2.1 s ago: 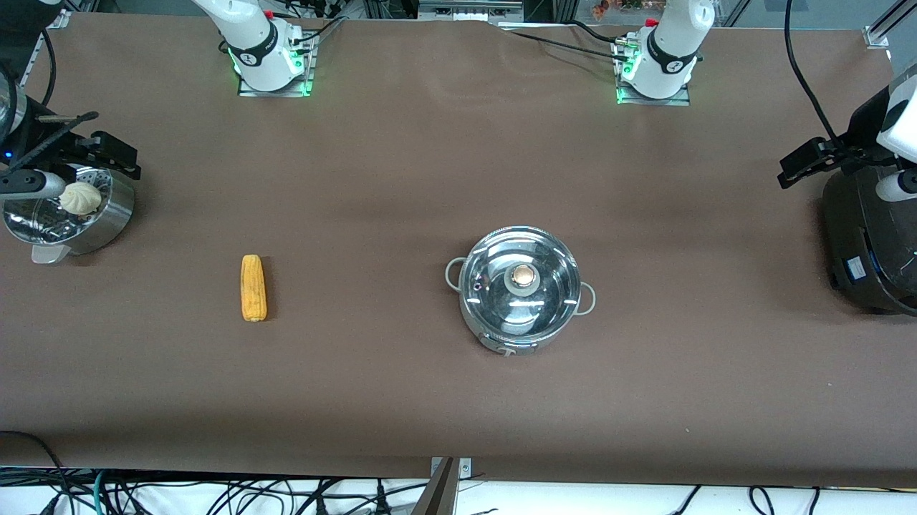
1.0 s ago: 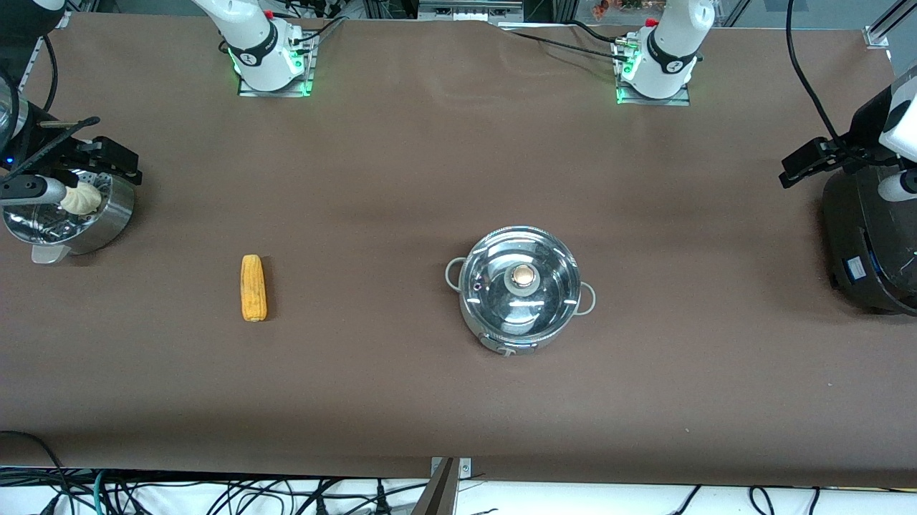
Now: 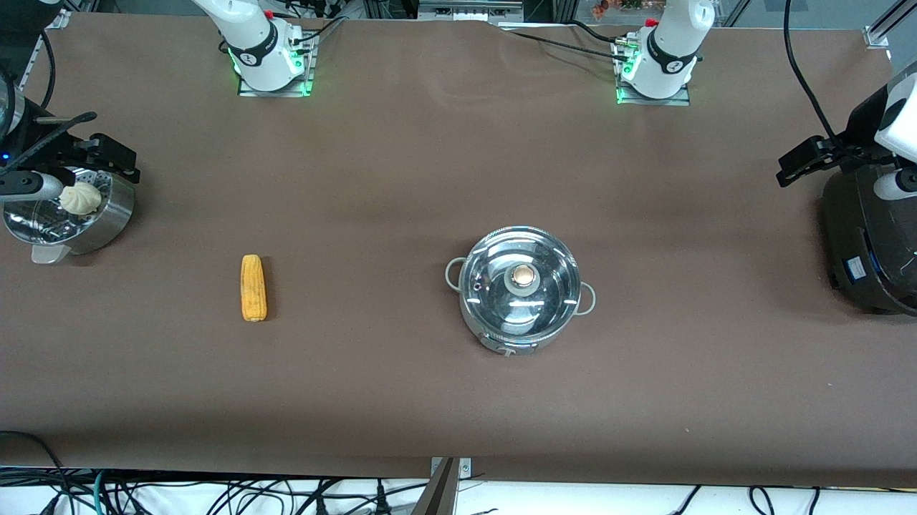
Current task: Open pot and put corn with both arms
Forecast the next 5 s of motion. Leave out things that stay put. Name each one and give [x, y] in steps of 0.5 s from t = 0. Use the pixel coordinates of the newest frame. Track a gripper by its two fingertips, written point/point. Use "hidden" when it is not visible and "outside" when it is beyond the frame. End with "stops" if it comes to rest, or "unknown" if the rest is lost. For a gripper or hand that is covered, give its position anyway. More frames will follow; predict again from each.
yellow corn cob: [254, 288] [254, 288] [254, 288] [254, 288] [254, 288] [254, 288] [254, 288] [253, 288] [250, 289] [233, 288] [221, 277]
robot's left gripper: [781, 180]/[840, 169] [782, 180]/[841, 168] [773, 180]/[831, 170] [684, 203]/[735, 199] [618, 225]/[664, 214] [529, 233]/[573, 217] [502, 265]/[544, 251] [495, 272]/[537, 260] [507, 279]/[549, 269] [503, 281]/[542, 272] [504, 282]/[539, 274]
robot's right gripper: [76, 180]/[135, 178] [76, 181]/[135, 178] [98, 204]/[153, 202] [148, 257]/[197, 253] [197, 286]/[239, 282] [218, 279]/[257, 275] [227, 286]/[265, 280] [237, 292]/[266, 286] [240, 292]/[258, 289] [226, 288]/[240, 286] [213, 281]/[230, 278]

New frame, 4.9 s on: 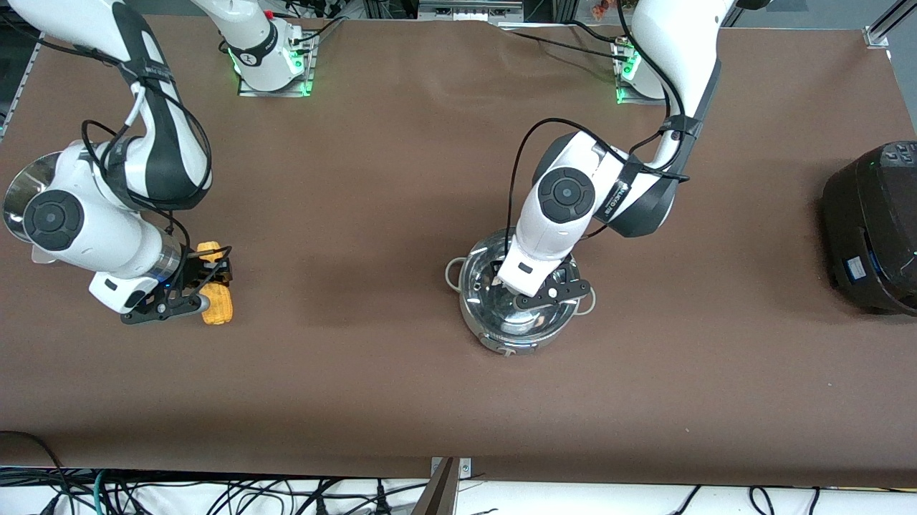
yellow corn cob: [213, 283] [237, 262] [250, 248] [305, 244] [394, 246] [462, 252] [495, 266] [509, 281] [515, 284] [518, 287] [534, 289]
glass pot lid with knob: [521, 282] [521, 282] [523, 281] [559, 274] [644, 282] [701, 288] stops
robot's left gripper: [503, 282]/[540, 273] [509, 281]/[532, 276] [510, 280]/[533, 275] [551, 272]/[575, 267] [660, 278]/[684, 277] [699, 288]/[721, 290] [707, 280]/[728, 283] [702, 278]/[724, 281] [727, 270]/[769, 274] [789, 221]/[839, 225] [840, 162]/[902, 168]
robot's right gripper: [208, 285]/[224, 282] [229, 261]/[247, 259] [243, 252]/[262, 250] [292, 244]/[311, 244] [393, 236]/[411, 239] [461, 257]/[477, 258] [491, 267]/[508, 266] [503, 285]/[518, 284] [508, 290]/[522, 289] [505, 286]/[525, 285] [491, 276]/[531, 273]

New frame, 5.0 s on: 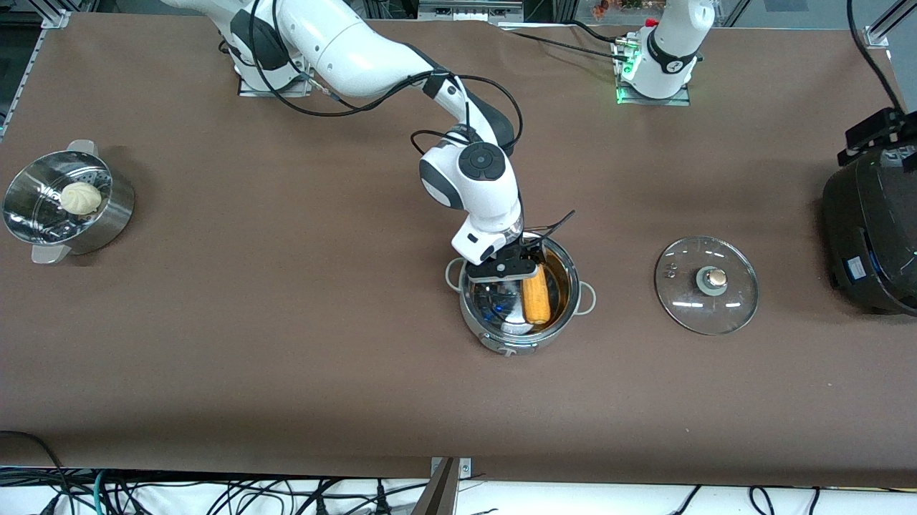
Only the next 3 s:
robot's left gripper: [841, 162]/[902, 167] [850, 143]/[915, 149] [830, 150]/[892, 147] [815, 149]/[876, 145] stops
robot's right gripper: [491, 276]/[531, 273] [457, 242]/[504, 237] [359, 240]/[413, 233] [231, 253]/[286, 252] [133, 244]/[185, 254] [97, 212]/[149, 221] [87, 205]/[139, 205]

